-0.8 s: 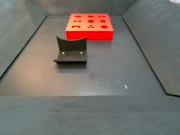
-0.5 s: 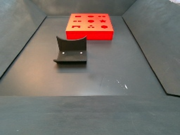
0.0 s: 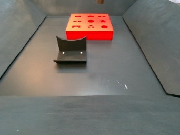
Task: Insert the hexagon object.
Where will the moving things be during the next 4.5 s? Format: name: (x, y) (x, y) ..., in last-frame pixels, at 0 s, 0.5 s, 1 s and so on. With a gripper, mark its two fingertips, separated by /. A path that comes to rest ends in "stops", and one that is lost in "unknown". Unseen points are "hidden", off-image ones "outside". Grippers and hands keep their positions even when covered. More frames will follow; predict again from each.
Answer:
brown hexagonal peg: (100, 1) (102, 5) (105, 9) (107, 14) (106, 15) (106, 16) (105, 17) (106, 18) (106, 19) (106, 20)
robot gripper: outside outside outside (103, 11)/(111, 12) (103, 12)/(111, 13) (103, 14)/(111, 14) (101, 16)/(109, 16) (102, 18)/(110, 18) (103, 19)/(110, 19) (103, 20)/(111, 21)

